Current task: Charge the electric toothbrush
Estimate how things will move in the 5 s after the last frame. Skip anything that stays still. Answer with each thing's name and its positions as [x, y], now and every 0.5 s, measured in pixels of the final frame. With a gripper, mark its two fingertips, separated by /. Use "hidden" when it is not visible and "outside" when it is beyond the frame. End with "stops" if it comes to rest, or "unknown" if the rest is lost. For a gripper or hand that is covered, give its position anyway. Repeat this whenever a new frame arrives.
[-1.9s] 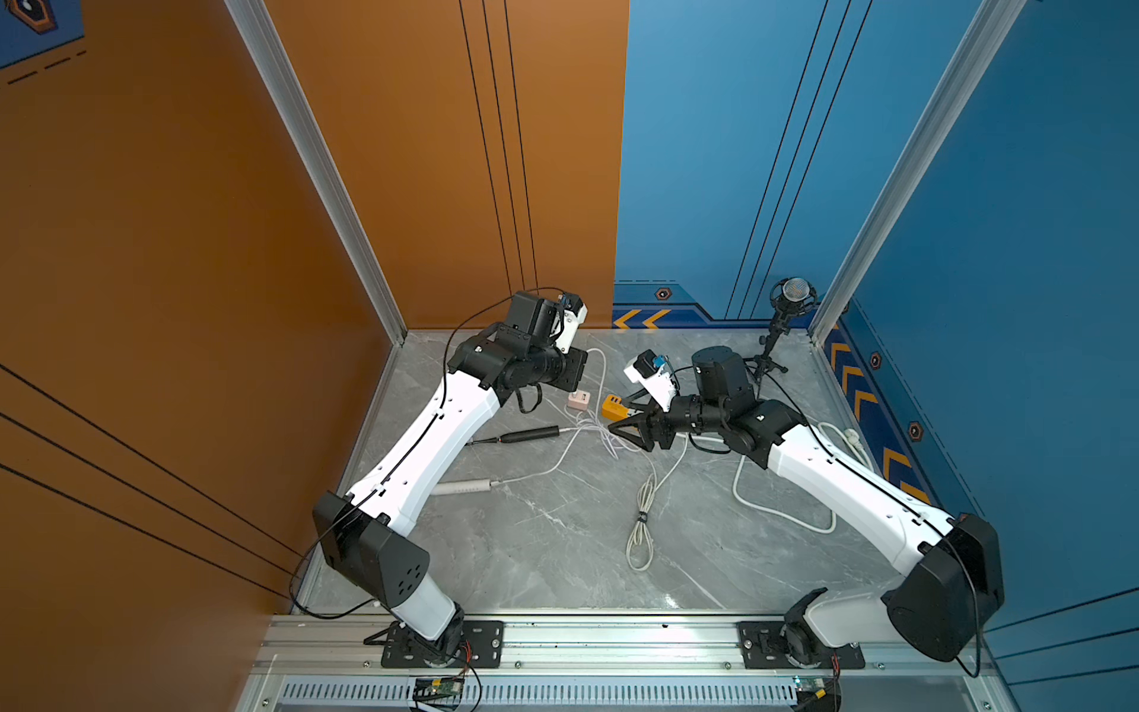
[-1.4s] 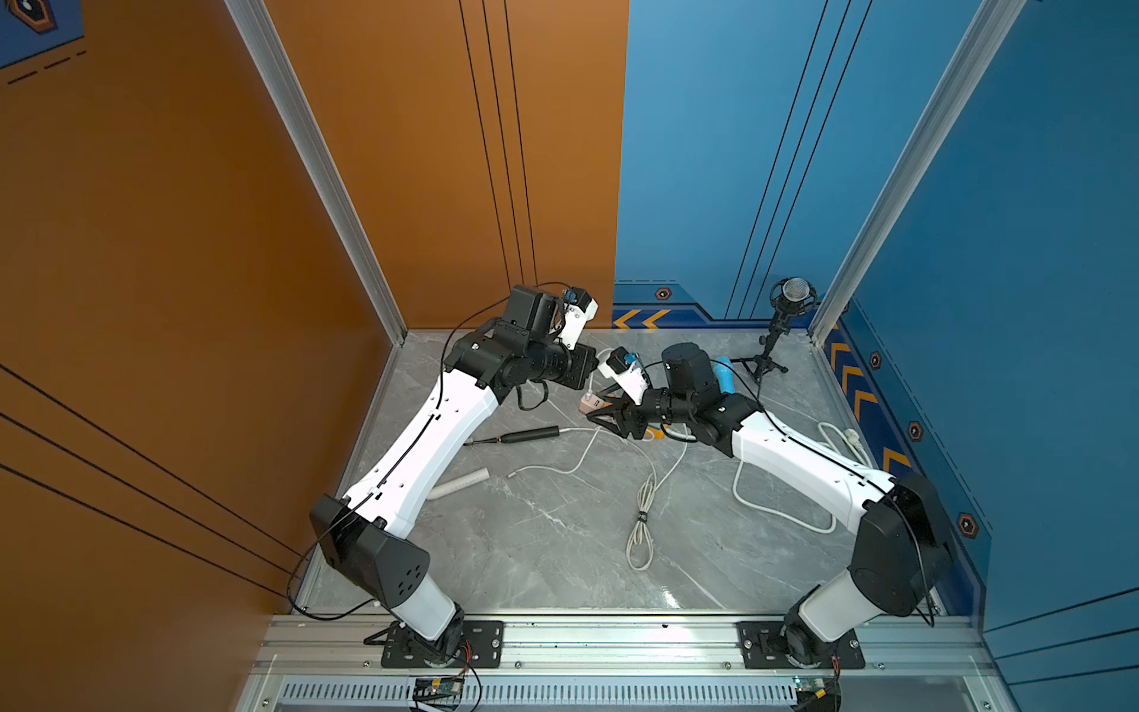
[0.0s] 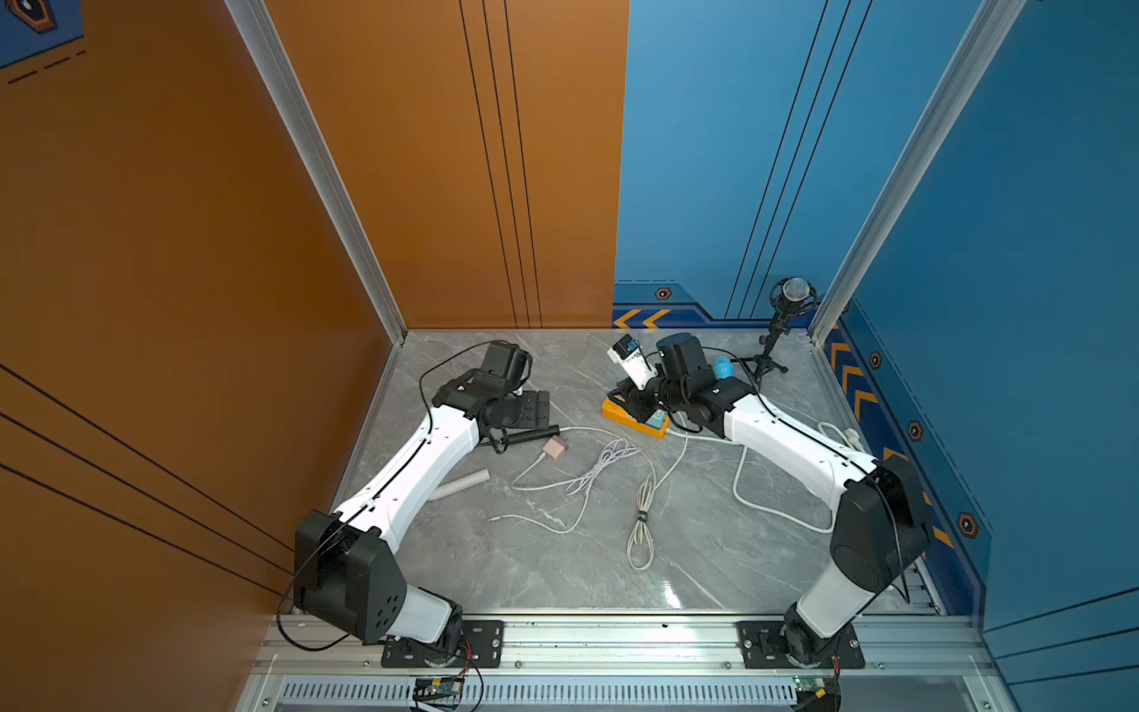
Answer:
white and pink electric toothbrush: [443, 491] [443, 491] [443, 491] [443, 491] [443, 491] [443, 491] [443, 491] [443, 491] [445, 496] hidden [527, 427]
robot's left gripper: [499, 409]/[544, 410] [425, 452]/[472, 435] [390, 462]/[437, 438] [396, 462]/[442, 439] [400, 462]/[446, 439] [441, 429]/[488, 431] [481, 469]/[496, 503] [468, 477]/[479, 494] [474, 479]/[479, 486] [519, 437]/[521, 448] [548, 421]/[547, 433]
robot's right gripper: [609, 397]/[619, 387] [518, 517]/[523, 500] [504, 535]/[506, 521] [494, 523]/[495, 511] [499, 522]/[499, 517] [525, 498]/[525, 497] [572, 475]/[572, 474] [583, 489]/[583, 488] [587, 485]/[587, 484] [595, 439]/[595, 439] [585, 440]/[586, 440]

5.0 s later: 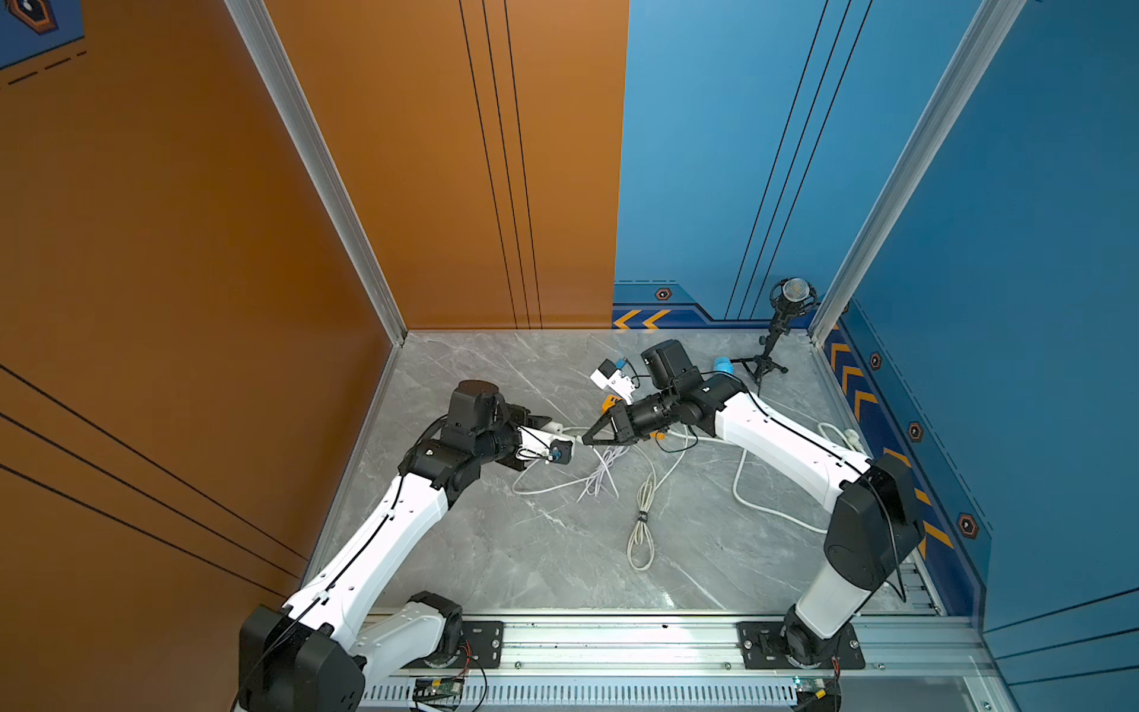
white and pink electric toothbrush: [527, 427] [536, 383] [553, 304] [571, 292] [575, 288] [577, 288] [577, 287] [578, 287] [581, 289] [583, 293] [587, 302]
white charging cable: [587, 473] [593, 470] [607, 441] [610, 440] [613, 435] [614, 438] [614, 436] [614, 436] [616, 438] [619, 439] [624, 448]
robot's left gripper: [549, 419]/[548, 431] [565, 388]/[565, 399] [583, 315]/[583, 324] [599, 303]/[599, 312] [601, 298]/[602, 308] [603, 298]/[603, 308] [604, 299]/[605, 308] [605, 299]/[605, 309] [607, 301]/[608, 311] [612, 308]/[612, 318] [622, 320]/[621, 329]
robot's right gripper: [585, 440]/[586, 440] [591, 418]/[591, 418] [611, 343]/[612, 344] [616, 326]/[616, 327] [618, 325]/[618, 326] [621, 322]/[621, 323] [620, 323]/[620, 324] [620, 324]/[620, 325] [619, 326]/[619, 327] [626, 327]/[626, 328] [631, 338]/[631, 340]

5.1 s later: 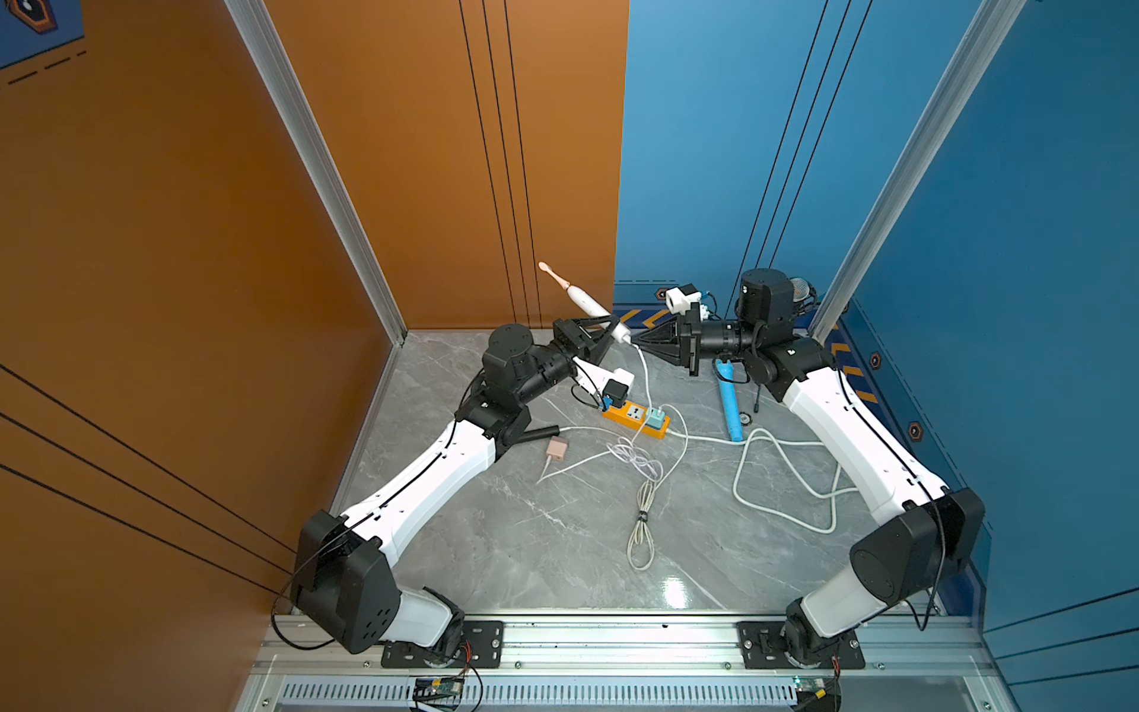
white and pink electric toothbrush: [587, 304] [593, 356] hidden [469, 536] [464, 546] stops
pink charger plug: [555, 449] [555, 449] [555, 449] [555, 449] [555, 449] [555, 449] [555, 449] hidden [598, 377] stops
white charging cable: [625, 450] [625, 479] [622, 498] [619, 498] [616, 498] [616, 498] [616, 498] [616, 493] [616, 488] stops
robot's left gripper: [622, 322]/[621, 331] [589, 427]/[588, 439] [506, 503]/[508, 515] [494, 527]/[496, 538] [484, 439]/[522, 463] [545, 436]/[576, 440] [548, 448]/[566, 451] [566, 405]/[582, 396] [597, 384]/[602, 366] [604, 378]/[606, 359] [609, 381]/[611, 361]
robot's right gripper: [631, 340]/[632, 341] [664, 341]/[670, 353] [665, 351]/[675, 360] [668, 358]/[678, 367] [675, 355]/[685, 365] [665, 368]/[677, 378] [667, 374]/[680, 384] [642, 383]/[659, 386] [594, 381]/[614, 379] [601, 376]/[610, 374] [603, 370]/[610, 368]

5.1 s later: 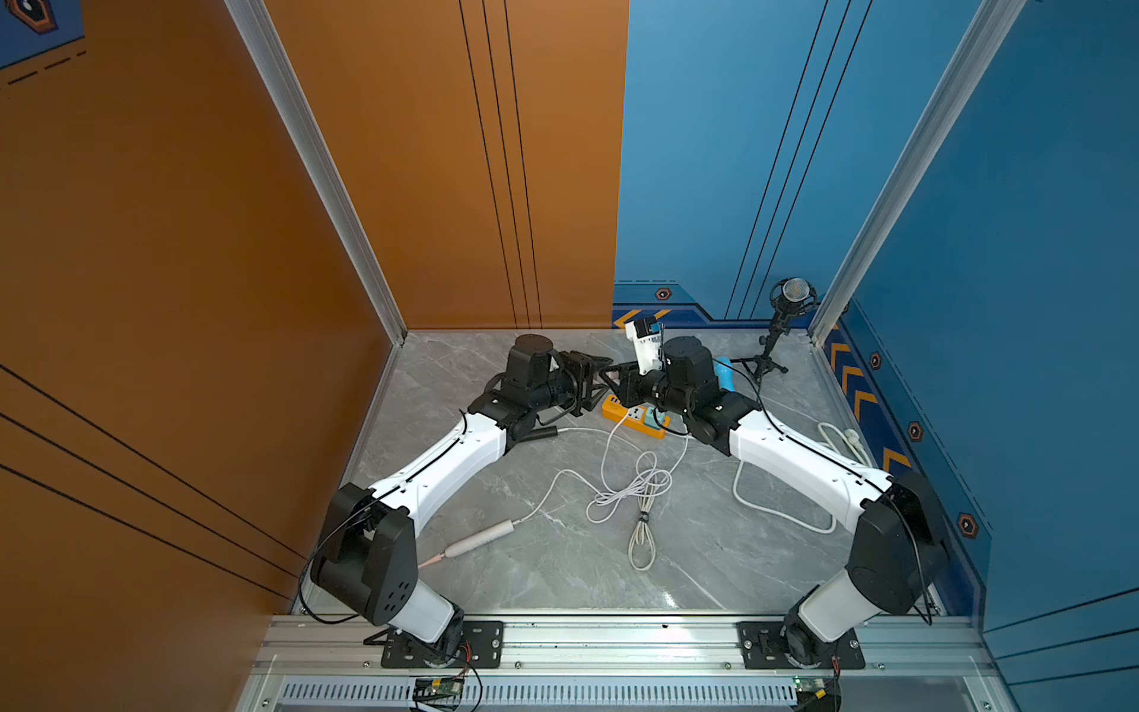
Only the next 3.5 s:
pink charger plug: [607, 374] hidden hidden hidden hidden hidden [634, 409] [634, 409]
robot's left gripper: [609, 383]/[611, 358] [519, 359]/[555, 345] [493, 390]/[538, 402] [493, 390]/[537, 404] [490, 390]/[535, 403] [487, 390]/[532, 402] [476, 393]/[522, 395] [425, 449]/[471, 444]
robot's right gripper: [603, 370]/[611, 368] [618, 372]/[625, 366] [633, 408]/[637, 400] [636, 412]/[640, 404] [633, 412]/[638, 404] [628, 416]/[632, 408] [619, 419]/[631, 401] [714, 399]/[749, 393]

